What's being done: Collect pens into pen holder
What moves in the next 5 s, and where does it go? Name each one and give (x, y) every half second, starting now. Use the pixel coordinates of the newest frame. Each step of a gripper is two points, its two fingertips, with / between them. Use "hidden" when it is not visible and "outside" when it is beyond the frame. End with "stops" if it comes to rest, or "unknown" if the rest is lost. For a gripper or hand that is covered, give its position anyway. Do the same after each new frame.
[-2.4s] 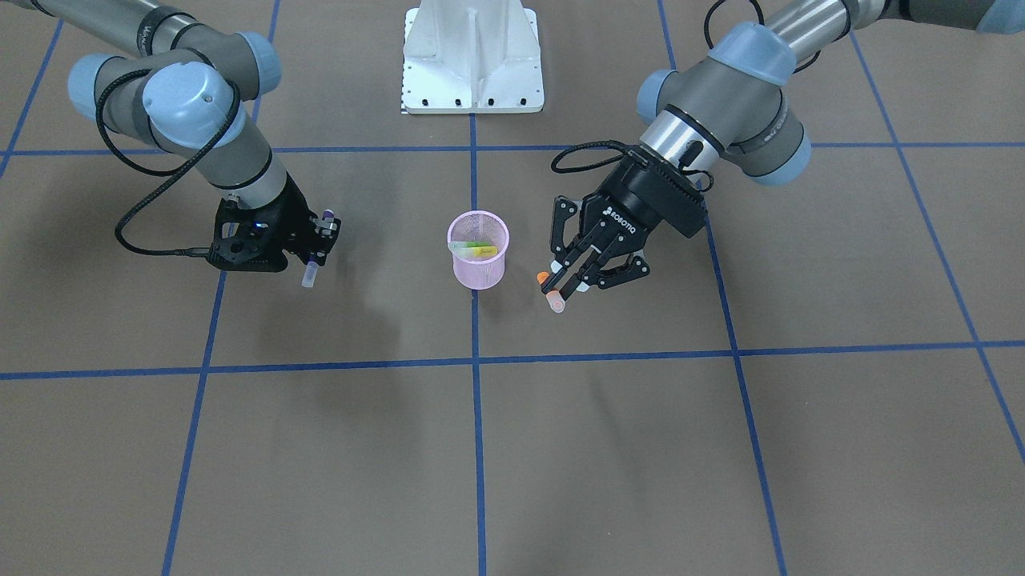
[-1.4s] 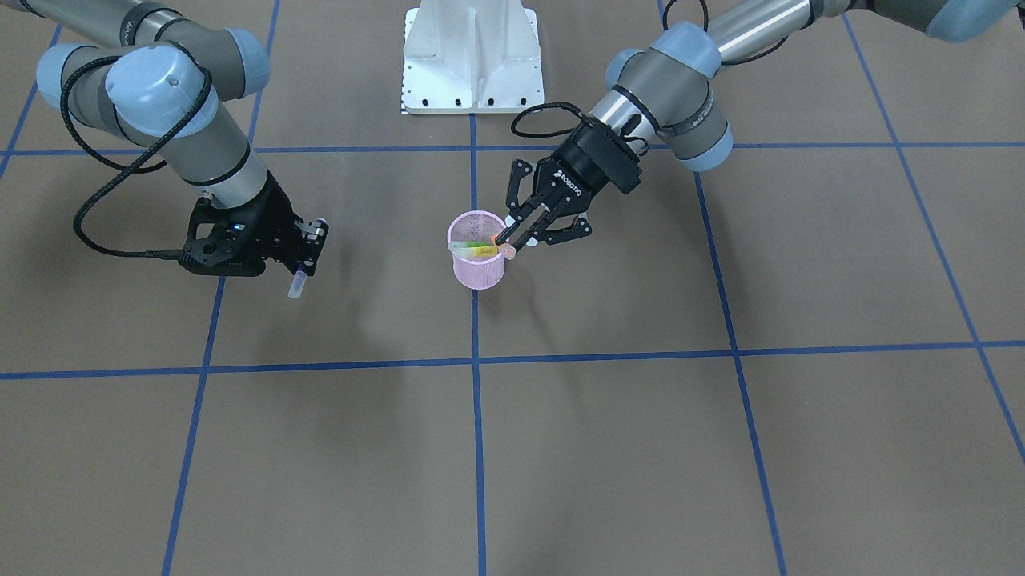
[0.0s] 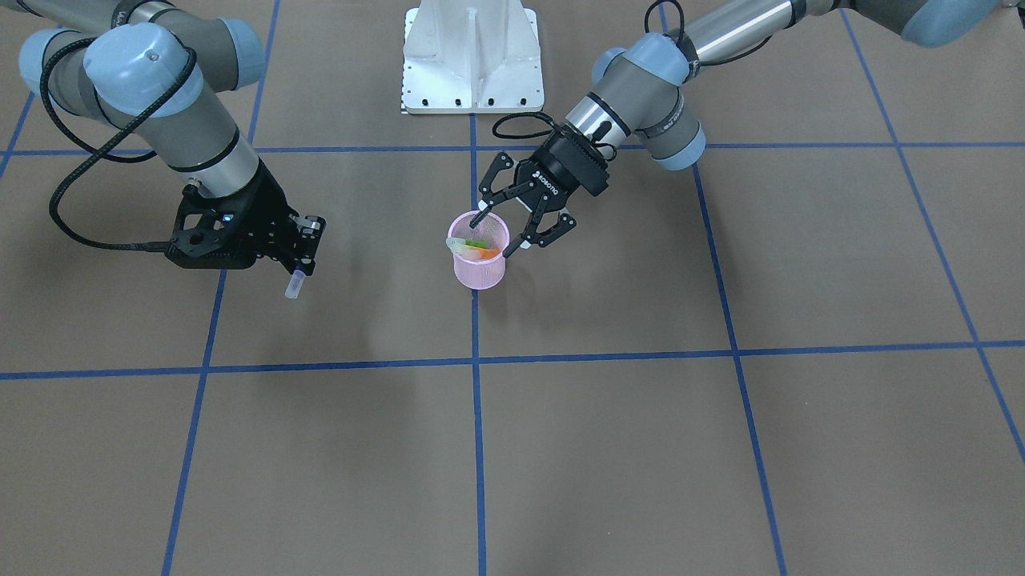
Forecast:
purple highlighter pen: (304, 261) (315, 258) (355, 250) (405, 236) (451, 221) (469, 221) (475, 230) (479, 236) (483, 244) (489, 258) (489, 258)
robot's left gripper: (494, 253)/(473, 234) (512, 259)/(465, 215) (580, 304)/(527, 272) (709, 325)/(652, 311) (774, 336)/(716, 326) (791, 342)/(733, 333) (793, 341)/(735, 334) (797, 341)/(739, 332) (801, 344)/(742, 336) stops
robot's right gripper: (310, 271)/(299, 271) (329, 265)/(317, 267) (359, 258)/(346, 264) (429, 226)/(417, 235) (473, 213)/(462, 221) (476, 227)/(465, 235) (483, 236)/(472, 243) (485, 238)/(475, 244) (496, 233)/(486, 240) (515, 219)/(485, 239) (524, 191)/(468, 229)

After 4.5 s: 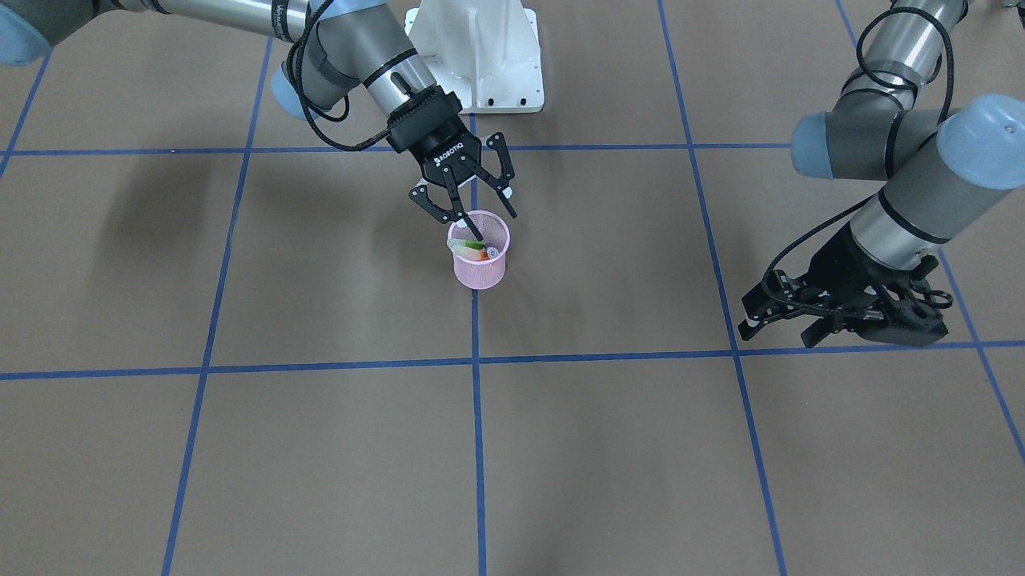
robot's left gripper: (801, 344)/(743, 336) (805, 346)/(746, 337) (872, 353)/(808, 346) (1023, 344)/(945, 328) outside/(1022, 298) outside/(1023, 268) outside outside stops
robot's right gripper: (514, 220)/(486, 239) (524, 192)/(469, 231) (477, 182)/(413, 213) (327, 211)/(258, 226) (135, 254)/(61, 264) (26, 266)/outside outside outside outside outside outside

